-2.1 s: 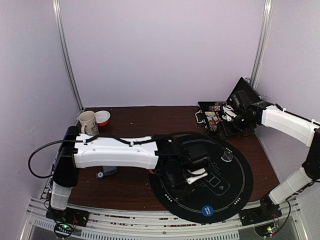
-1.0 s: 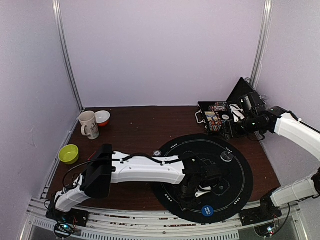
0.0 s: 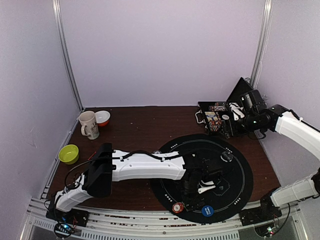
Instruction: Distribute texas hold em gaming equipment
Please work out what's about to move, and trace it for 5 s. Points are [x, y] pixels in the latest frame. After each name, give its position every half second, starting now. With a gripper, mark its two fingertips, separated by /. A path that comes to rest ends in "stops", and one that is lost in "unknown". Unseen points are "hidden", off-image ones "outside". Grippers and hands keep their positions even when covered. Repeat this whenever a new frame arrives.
red poker chip: [178, 208] [178, 208] [178, 208] [178, 208] [178, 208] [178, 208] [178, 208] [178, 208] [177, 207] [173, 205] [178, 196]
left gripper: [187, 211]/[197, 206] [177, 194]/[188, 190] [138, 185]/[148, 181] [147, 200]/[156, 194] [154, 206]/[164, 200] [160, 209]/[169, 203] [163, 210]/[172, 203] [164, 210]/[173, 203] [162, 210]/[172, 203] [155, 208]/[167, 202] [147, 204]/[161, 197]
right gripper: [227, 139]/[223, 133] [224, 143]/[219, 137] [204, 180]/[198, 173] [186, 217]/[179, 209] [188, 219]/[181, 211] [187, 219]/[181, 210] [185, 219]/[181, 209] [181, 218]/[179, 208] [179, 217]/[178, 206] [175, 214]/[174, 203] [180, 203]/[183, 195]

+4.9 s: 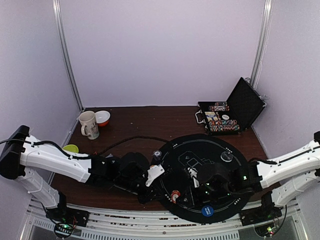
red poker chip: [175, 196] [190, 197] [188, 201] stops
left gripper: [148, 203]/[162, 196] [145, 204]/[159, 197] [144, 204]/[157, 197] [143, 204]/[157, 197] [143, 204]/[157, 197] [143, 204]/[157, 197] [143, 204]/[157, 197] [134, 195]/[149, 188] [123, 180]/[135, 172] [120, 176]/[131, 168] [121, 178]/[131, 170]
right gripper: [178, 203]/[181, 196] [192, 203]/[196, 195] [191, 206]/[194, 199] [191, 206]/[194, 198] [191, 205]/[194, 198] [192, 205]/[195, 197] [195, 198]/[193, 191] [197, 202]/[185, 195] [197, 209]/[176, 201] [196, 212]/[171, 204] [193, 210]/[169, 205]

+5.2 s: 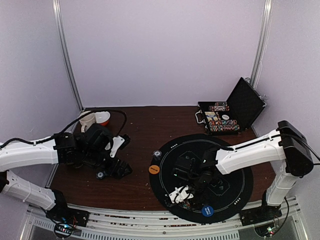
left gripper: [121, 178]/[131, 170] [121, 179]/[132, 171] [121, 179]/[132, 171] [120, 180]/[131, 173] [119, 179]/[130, 171] [119, 178]/[130, 170] [119, 178]/[130, 170] [116, 179]/[126, 171] [107, 179]/[115, 173] [101, 178]/[108, 174] [99, 178]/[107, 177]
right gripper: [192, 209]/[168, 205] [190, 208]/[166, 205] [187, 210]/[164, 205] [180, 205]/[156, 186] [179, 208]/[167, 194] [181, 211]/[175, 202] [183, 210]/[177, 202] [185, 206]/[178, 198] [185, 196]/[178, 187] [187, 187]/[180, 177] [194, 179]/[186, 169]

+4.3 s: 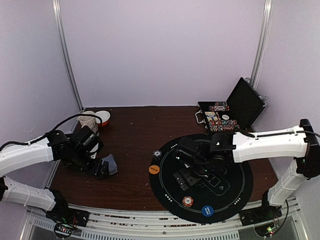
left gripper: [102, 179]/[108, 173] [100, 178]/[107, 176] [98, 178]/[106, 178] [96, 177]/[105, 178] [95, 177]/[104, 178] [95, 171]/[104, 172] [92, 167]/[100, 166] stops
right gripper: [185, 190]/[178, 180] [191, 182]/[184, 172] [198, 174]/[190, 164] [200, 173]/[192, 163] [201, 173]/[193, 163] [202, 173]/[193, 163] stops

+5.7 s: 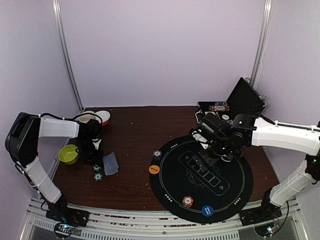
blue and white poker chip: [97, 167] [95, 167] [93, 166] [114, 154] [135, 145] [151, 149] [157, 152] stops
left gripper: [93, 166]/[101, 166] [91, 165]/[100, 165] [89, 165]/[97, 164] [110, 152]/[118, 153] [131, 143]/[140, 144] [147, 147]/[155, 148] [153, 149]/[161, 150] stops
right gripper: [203, 172]/[194, 161] [203, 171]/[194, 161] [203, 171]/[194, 161] [203, 170]/[195, 160] [205, 169]/[196, 159] [207, 168]/[199, 158] [208, 169]/[200, 158] [205, 159]/[199, 150] [195, 145]/[191, 139] [178, 148]/[176, 143] [163, 151]/[162, 146]

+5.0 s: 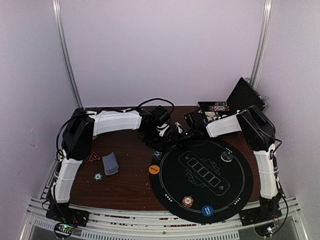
left gripper: [154, 150]/[162, 151] [154, 150]/[162, 150] [154, 149]/[162, 150] [155, 150]/[162, 148] [155, 150]/[162, 148] [150, 151]/[157, 148] [144, 152]/[150, 150] [137, 157]/[143, 156] [143, 156]/[148, 154] [148, 156]/[152, 153] [148, 155]/[153, 152]

